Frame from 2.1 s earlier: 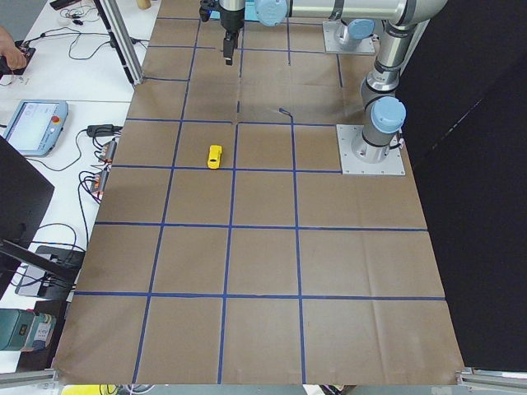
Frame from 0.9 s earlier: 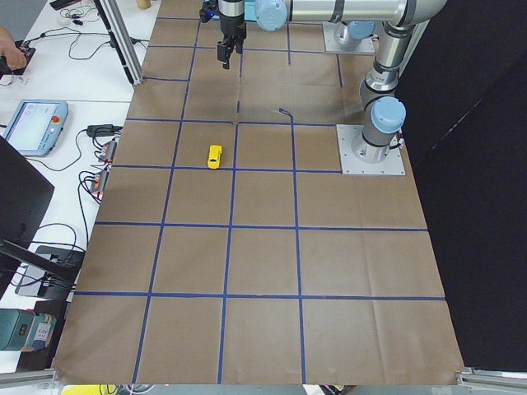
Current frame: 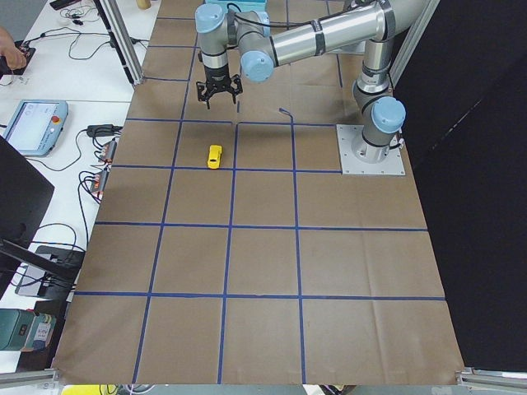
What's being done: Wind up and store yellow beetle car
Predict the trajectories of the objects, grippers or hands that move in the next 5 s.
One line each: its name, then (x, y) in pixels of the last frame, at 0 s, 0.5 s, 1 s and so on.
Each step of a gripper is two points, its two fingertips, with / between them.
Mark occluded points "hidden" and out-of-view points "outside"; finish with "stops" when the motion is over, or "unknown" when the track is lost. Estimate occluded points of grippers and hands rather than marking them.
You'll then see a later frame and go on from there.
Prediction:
yellow toy beetle car: (215, 156) (215, 156) (215, 156) (215, 155) (213, 147) (211, 139) (211, 132) (213, 126) stops
robot's left gripper: (209, 109)/(233, 104) (200, 132)/(223, 133) (201, 151)/(223, 153) (204, 155)/(225, 156) (207, 158)/(221, 158) (205, 151)/(215, 152) (208, 127)/(218, 127) (212, 124)/(221, 124) (211, 125)/(220, 125) (211, 127)/(220, 127) (211, 130)/(220, 130)

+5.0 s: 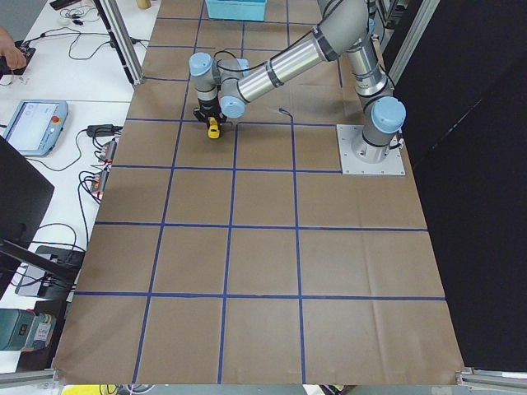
yellow toy beetle car: (213, 128) (213, 130) (213, 133) (213, 136) (213, 138) (212, 140) stops
robot's left gripper: (211, 130)/(220, 130) (211, 134)/(220, 134) (210, 136)/(220, 136) (210, 139)/(220, 139) (210, 140)/(219, 140) (209, 142)/(219, 142) stops

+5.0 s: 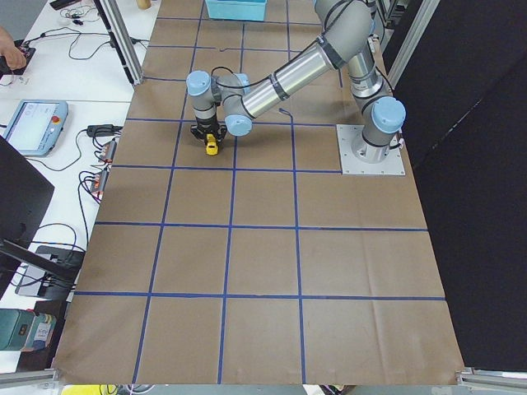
yellow toy beetle car: (212, 144) (211, 148) (211, 150) (211, 152) (211, 154) (211, 155) (210, 156) (210, 158) (211, 160) (213, 145) (219, 105)
robot's left gripper: (208, 146)/(218, 146) (208, 149)/(217, 149) (207, 151)/(217, 151) (207, 152)/(217, 152) (207, 156)/(217, 156) (207, 157)/(217, 157) (207, 157)/(217, 157) (207, 160)/(217, 160) (207, 161)/(217, 161) (201, 156)/(216, 157) (202, 115)/(226, 112)

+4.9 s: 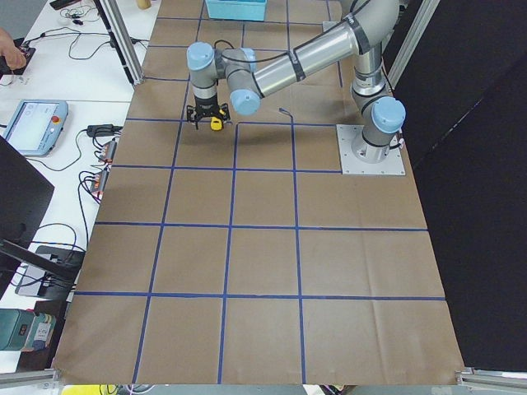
yellow toy beetle car: (217, 120) (221, 91) hidden hidden (227, 27) (227, 27) (227, 27) (227, 27) (227, 27) hidden hidden
robot's left gripper: (198, 131)/(221, 130) (215, 86)/(235, 78) (228, 75)/(234, 59) (232, 70)/(236, 54) stops
robot's right gripper: outside outside outside outside outside outside (243, 3)/(227, 1) (238, 18)/(222, 17) (236, 26)/(220, 27) (235, 29)/(219, 29) (235, 31)/(220, 31)

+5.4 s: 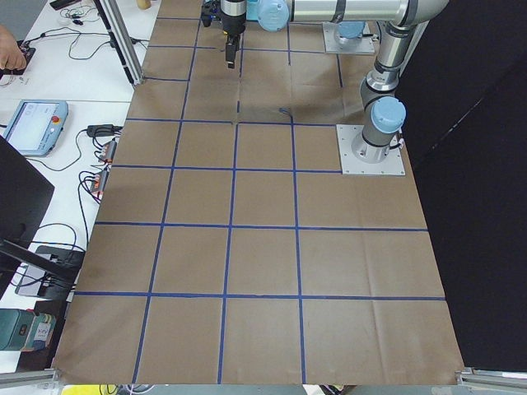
robot's right gripper: (232, 33)/(225, 33) (224, 19)/(216, 17) (216, 2)/outside outside outside outside outside outside (233, 4)/outside (238, 8)/(239, 4) (239, 6)/outside

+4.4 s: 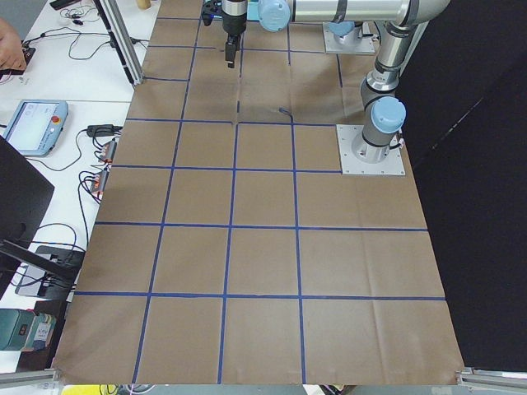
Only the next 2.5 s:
robot's right gripper: (238, 9)/(239, 4) (239, 7)/(240, 0) outside outside outside outside

